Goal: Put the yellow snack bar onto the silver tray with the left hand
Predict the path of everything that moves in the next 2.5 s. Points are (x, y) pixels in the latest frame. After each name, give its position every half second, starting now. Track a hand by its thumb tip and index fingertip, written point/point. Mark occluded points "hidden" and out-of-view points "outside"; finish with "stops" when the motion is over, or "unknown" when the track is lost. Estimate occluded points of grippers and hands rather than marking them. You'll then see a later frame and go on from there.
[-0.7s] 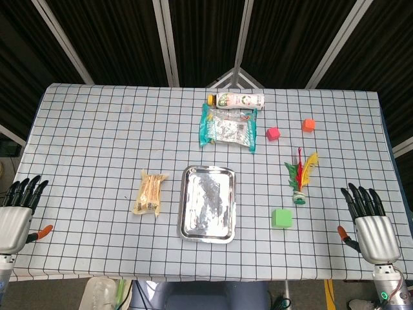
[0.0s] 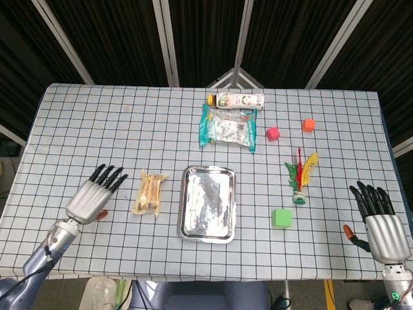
yellow snack bar: (149, 194) (149, 194) (145, 194) (144, 193) (172, 196) (200, 203)
left robot hand: (107, 212)/(127, 175) (152, 209)/(173, 189) (144, 204)/(163, 186) (144, 200)/(159, 188) (173, 201)/(188, 190) (203, 207)/(222, 192)
right robot hand: (345, 226)/(350, 187) (355, 223)/(364, 183) (359, 222)/(370, 182) (356, 223)/(366, 183) (353, 223)/(361, 184) (352, 225)/(360, 184)

